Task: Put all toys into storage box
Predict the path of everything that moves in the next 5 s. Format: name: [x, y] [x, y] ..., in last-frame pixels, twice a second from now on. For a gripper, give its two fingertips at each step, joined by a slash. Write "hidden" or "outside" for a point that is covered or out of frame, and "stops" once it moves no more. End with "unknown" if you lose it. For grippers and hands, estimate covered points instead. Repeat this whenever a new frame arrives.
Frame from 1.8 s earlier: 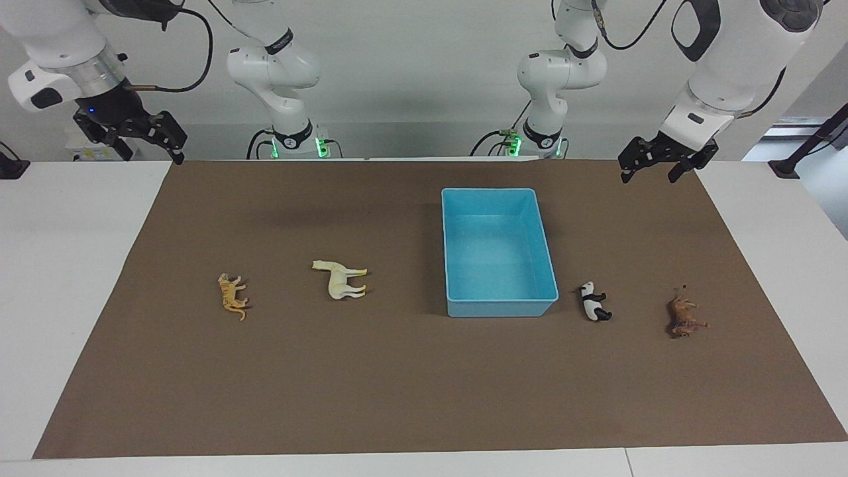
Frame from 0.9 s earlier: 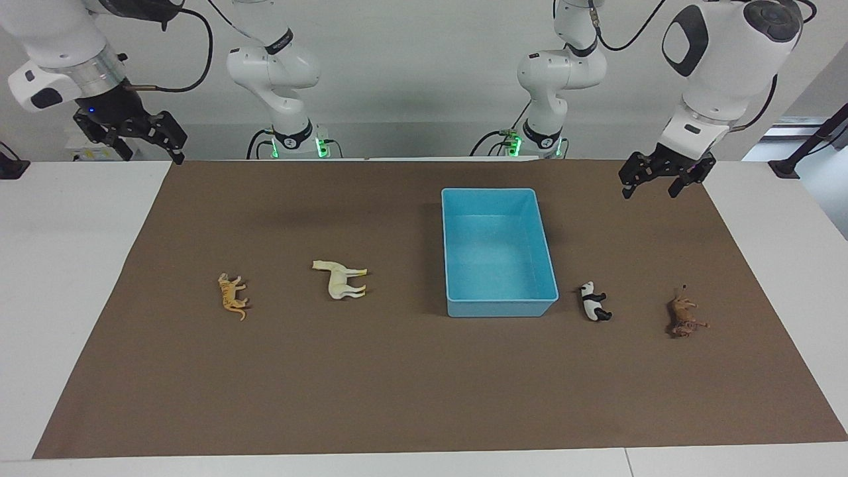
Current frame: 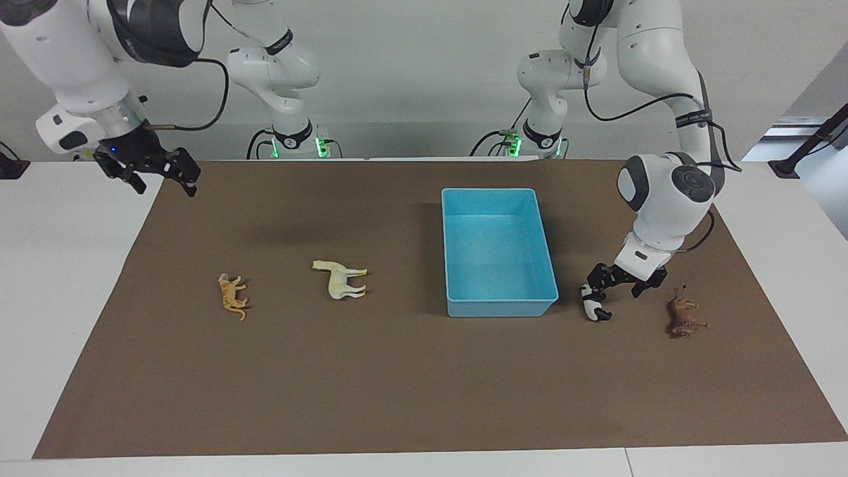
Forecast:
orange toy tiger: [233, 294] [233, 294] [233, 294] [233, 294] [230, 296] [222, 295] [211, 289] [280, 264] [442, 236] [507, 260] [503, 275]
black and white toy panda: [594, 302] [594, 302] [598, 303] [590, 278] [548, 251] [515, 247] [509, 250] stops
robot's left gripper: [600, 296]/[636, 294] [584, 299]/[619, 299] [585, 299]/[605, 299] [606, 280]/[628, 278] [516, 236]/[537, 233] [505, 230]/[542, 224] [623, 263]/[665, 264] [688, 318]/[730, 318] [682, 329]/[722, 330] [671, 325]/[710, 326] [673, 324]/[700, 325]
robot's right gripper: [144, 189]/[190, 191] [187, 270]/[229, 268] [206, 294]/[246, 288] [211, 298]/[250, 290] [209, 299]/[243, 291] [219, 300]/[234, 296] [213, 299]/[229, 295] [238, 261]/[258, 259] [441, 234]/[458, 232] [515, 254]/[531, 255] [499, 246]/[533, 253]

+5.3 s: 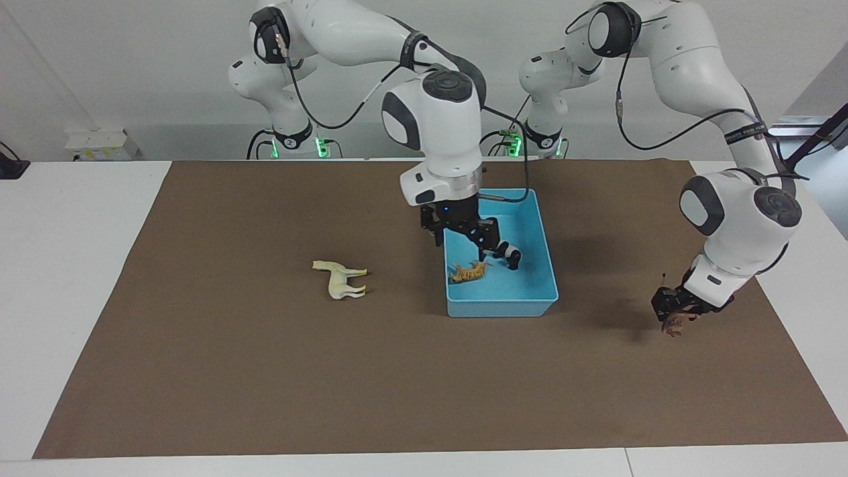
cream toy horse: [341, 280] [341, 280] [341, 280] [341, 280] [342, 281] [345, 278] [376, 259] [494, 247] [499, 281] stops
brown toy lion: [674, 317] [569, 270] [518, 262] [519, 272] stops
robot's left gripper: [666, 318]/[693, 318] [540, 260]/[566, 252] [510, 255]/[537, 245] [524, 235]/[560, 223] [606, 177]/[650, 173] [625, 153]/[670, 150] [616, 160]/[661, 158] stops
robot's right gripper: [444, 246]/[483, 260] [309, 281]/[353, 284] [317, 283]/[356, 279] [321, 285]/[358, 279] [321, 290]/[356, 281] [331, 291]/[348, 286] [365, 255]/[382, 253] [488, 255]/[505, 252] [467, 239]/[509, 240] [283, 250]/[330, 251] [151, 245]/[198, 244]

